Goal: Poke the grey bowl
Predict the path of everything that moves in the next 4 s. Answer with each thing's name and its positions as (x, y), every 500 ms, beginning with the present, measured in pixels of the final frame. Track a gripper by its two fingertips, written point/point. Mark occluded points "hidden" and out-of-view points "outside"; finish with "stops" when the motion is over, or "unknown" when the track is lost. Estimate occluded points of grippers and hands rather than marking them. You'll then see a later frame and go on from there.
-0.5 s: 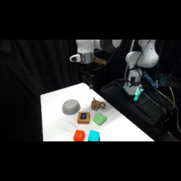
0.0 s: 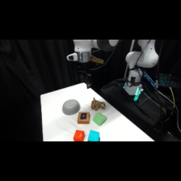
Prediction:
black robot gripper: (82, 83)/(88, 88) (74, 82)/(78, 87) (66, 82)/(67, 87) (67, 89)/(68, 92) (69, 96)/(70, 98) (70, 101)/(71, 102) (71, 101)/(71, 102) (70, 95)/(71, 95) (71, 83)/(73, 86)

